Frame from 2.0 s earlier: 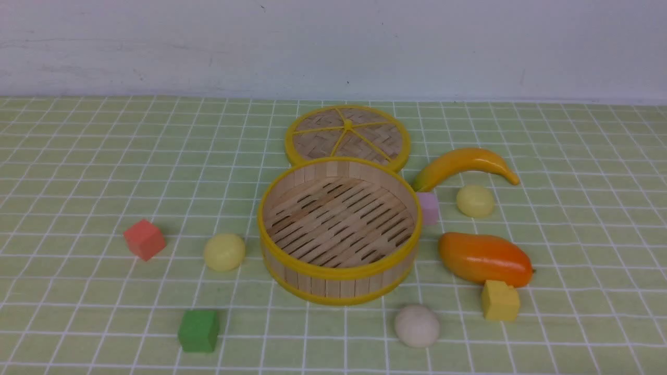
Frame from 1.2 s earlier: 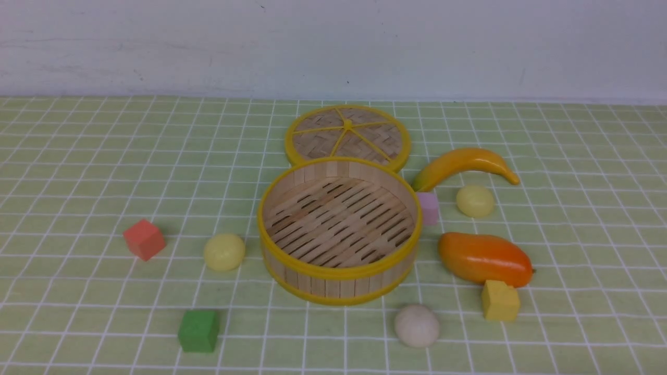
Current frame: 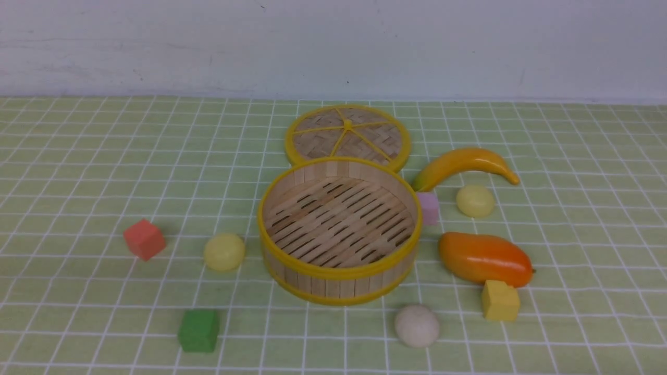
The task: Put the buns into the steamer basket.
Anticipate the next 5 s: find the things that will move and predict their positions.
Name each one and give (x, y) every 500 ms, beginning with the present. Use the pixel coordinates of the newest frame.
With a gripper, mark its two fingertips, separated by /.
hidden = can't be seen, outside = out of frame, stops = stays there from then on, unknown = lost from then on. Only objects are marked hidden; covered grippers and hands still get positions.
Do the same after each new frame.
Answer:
yellow bun: (224, 252) (224, 252) (224, 252) (225, 243) (227, 234) (228, 225) (301, 218) (306, 228) stops
robot's left gripper: outside (60, 182)/(83, 168) (165, 207)/(187, 201) (204, 228)/(224, 228) (220, 240)/(232, 241) (231, 213)/(231, 213) (299, 207)/(299, 207) (291, 218)/(311, 212) (198, 83)/(217, 80) outside outside
robot's right gripper: outside outside outside outside outside outside outside outside outside outside (617, 187)/(646, 187)

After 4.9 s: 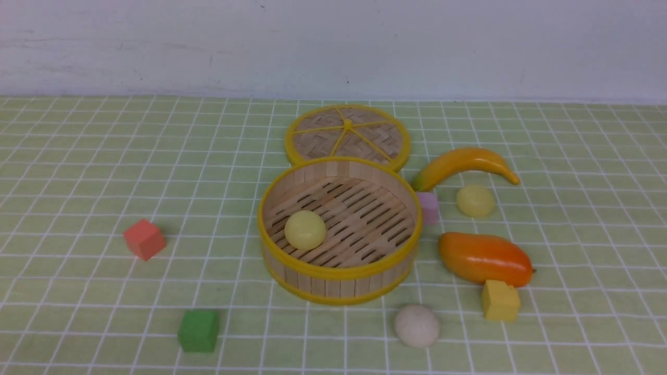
white bun: (417, 325) (417, 325) (417, 325) (417, 328) (417, 329) (409, 269) (363, 237) (354, 242) stops
robot's right gripper: outside (452, 264)/(473, 258) (405, 315)/(425, 307) (406, 317)/(424, 307) (409, 321)/(417, 317) (410, 272)/(412, 271) (355, 209)/(357, 208) (345, 232)/(369, 223) (447, 150)/(483, 141) (472, 164)/(502, 169) (478, 193)/(489, 195)

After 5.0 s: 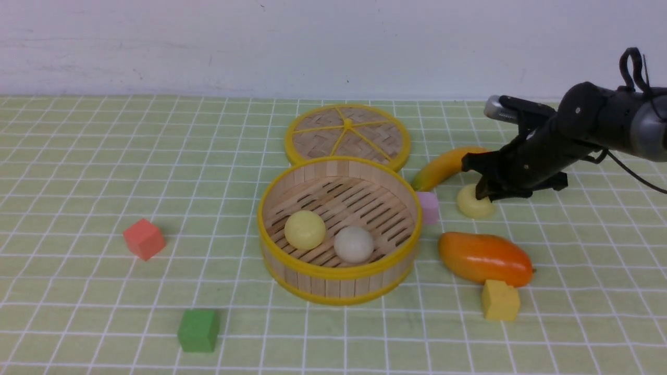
yellow bun: (475, 201) (433, 201) (391, 202) (367, 202) stops
robot's right gripper: (478, 193)/(489, 195) (469, 155)/(470, 155) (369, 181)/(372, 181) (387, 170)/(418, 170) (578, 181)/(578, 181) outside outside outside stops

